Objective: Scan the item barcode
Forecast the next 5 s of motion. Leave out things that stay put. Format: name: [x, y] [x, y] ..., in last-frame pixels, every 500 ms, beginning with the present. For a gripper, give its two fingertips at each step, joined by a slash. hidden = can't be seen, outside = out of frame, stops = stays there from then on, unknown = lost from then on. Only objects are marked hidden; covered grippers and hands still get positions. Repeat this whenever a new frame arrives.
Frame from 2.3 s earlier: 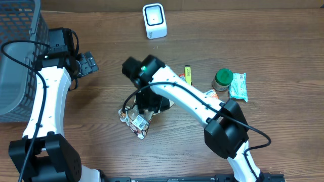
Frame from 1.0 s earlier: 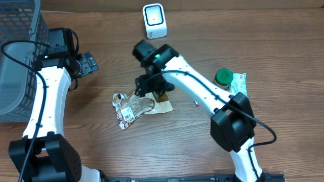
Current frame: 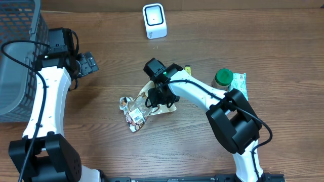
beige and clear snack pouch: [146, 106] [147, 104] [147, 104] [145, 92] [145, 57] [144, 23] [144, 2] [168, 0] [170, 0] [169, 1] [166, 3]
robot's right gripper: [154, 105]/[167, 101] [153, 98]/[169, 93] [151, 105]/[165, 100] [161, 104]/[162, 103] [160, 83]/[162, 83] [157, 35]/[158, 35] outside outside outside [176, 2]/[178, 2] [168, 9]/[170, 8]

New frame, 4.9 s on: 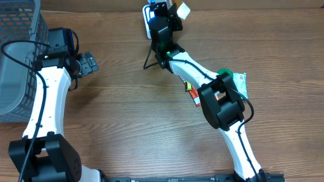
beige and clear snack pouch: [167, 3] [163, 4] [159, 6] [162, 20] [160, 79] [160, 90] stops
yellow highlighter: [188, 78] hidden hidden [188, 78] [189, 77] [195, 75] stops
robot's right gripper: [170, 7]/[172, 7] [161, 16]/[162, 15] [161, 14]/[163, 13] [169, 17]/[171, 16] [170, 74]/[172, 72] [169, 74]/[190, 63] [169, 74]/[190, 63] [169, 73]/[190, 62] [173, 61]/[196, 47] [181, 57]/[208, 40] [206, 68]/[239, 44]

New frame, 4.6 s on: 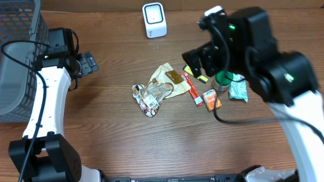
robot's left gripper: [66, 77]/[90, 66] [66, 77]/[90, 66] [66, 77]/[90, 66] [66, 77]/[90, 66] [66, 77]/[90, 66] [66, 77]/[90, 66] [66, 77]/[90, 66] [66, 77]/[90, 66] [66, 77]/[90, 66] [67, 77]/[91, 66] [84, 61]/[114, 54]
robot's right gripper: [185, 58]/[213, 40] [214, 73]/[249, 48] [261, 122]/[305, 95] [266, 122]/[314, 106] [237, 108]/[277, 92] [221, 107]/[252, 94] [218, 107]/[245, 99] [222, 105]/[248, 100] stops

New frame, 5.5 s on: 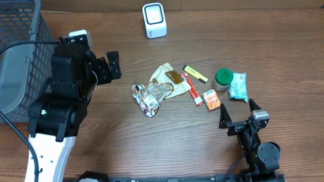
robot's left gripper: [82, 62]/[113, 55] [84, 92]/[114, 86] [86, 107]/[114, 102] [72, 91]/[101, 93] [82, 99]/[110, 101] [91, 106]/[117, 107] stops

